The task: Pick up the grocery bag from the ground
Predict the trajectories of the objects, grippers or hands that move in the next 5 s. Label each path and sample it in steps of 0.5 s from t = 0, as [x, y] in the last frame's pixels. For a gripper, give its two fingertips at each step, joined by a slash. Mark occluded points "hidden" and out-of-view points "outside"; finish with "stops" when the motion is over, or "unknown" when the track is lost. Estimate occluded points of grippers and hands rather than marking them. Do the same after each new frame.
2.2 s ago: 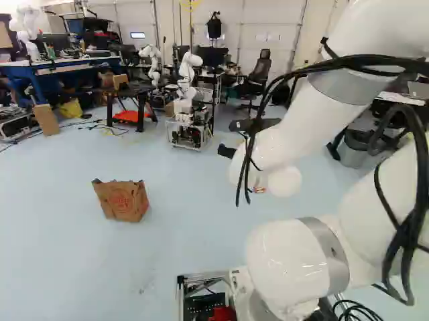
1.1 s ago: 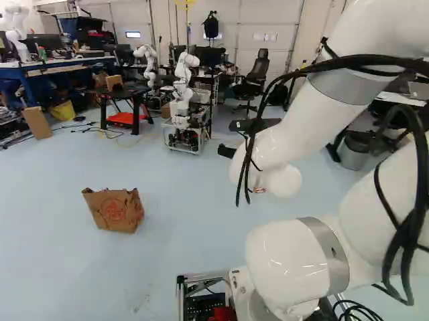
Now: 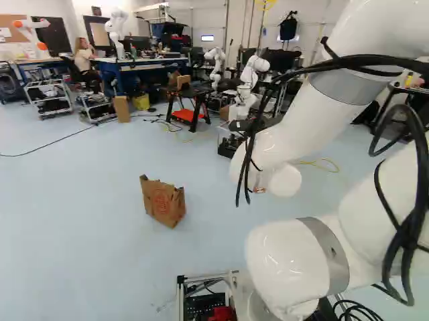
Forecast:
brown paper grocery bag: [163, 201] [182, 205] [201, 209] [220, 213] [222, 221] [223, 229] stops
robot's right gripper: [221, 146]/[250, 145] [221, 146]/[250, 145] [221, 146]/[250, 145] [221, 146]/[250, 145] [221, 145]/[249, 144] [219, 145]/[246, 144] [216, 157]/[242, 154] [216, 169]/[241, 165] [218, 183]/[242, 177] [219, 193]/[243, 187] [219, 198]/[241, 190]

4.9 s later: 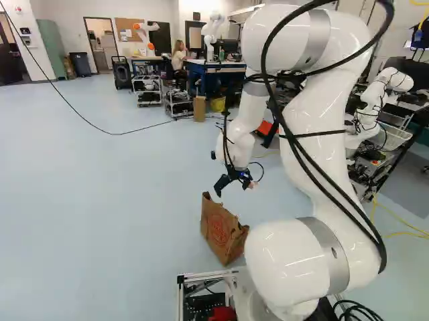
robot's right gripper: [219, 197]/[241, 189] [218, 200]/[240, 193] [217, 204]/[238, 196] [216, 207]/[235, 198] [215, 211]/[234, 202] [214, 214]/[233, 205] [214, 218]/[232, 209] [214, 222]/[231, 213] [213, 225]/[231, 216] [215, 227]/[229, 219] [222, 223]/[222, 223]

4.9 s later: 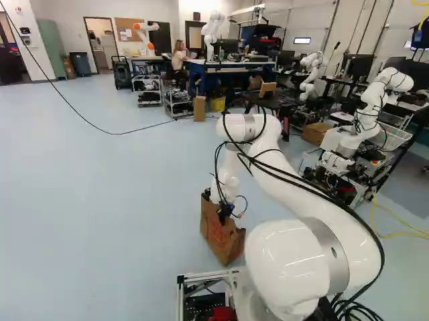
brown paper grocery bag: [222, 229] [222, 226] [223, 224] [224, 223] [225, 221] [226, 218] [226, 214] [227, 210] [227, 205] [228, 200] [228, 195]
robot's right gripper: [221, 224]/[223, 223] [222, 220]/[223, 220] [223, 218]/[223, 217] [224, 216]/[224, 216] [226, 214]/[226, 214] [227, 210]/[227, 210] [227, 206]/[228, 206] [228, 201]/[228, 201] [228, 196]/[229, 196] [229, 192]/[229, 192] [230, 188]/[230, 188]

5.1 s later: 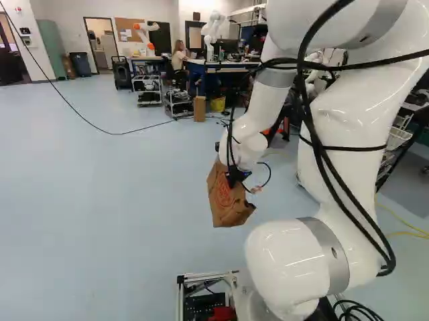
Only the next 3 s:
brown paper grocery bag: [229, 194] [229, 189] [229, 184] [229, 172] [229, 157] [228, 145] [224, 139]
robot's right gripper: [230, 187]/[230, 187] [230, 184]/[230, 184] [229, 179]/[230, 179] [229, 170]/[230, 170] [230, 158]/[231, 158] [232, 149]/[233, 149] [234, 145]/[234, 145]

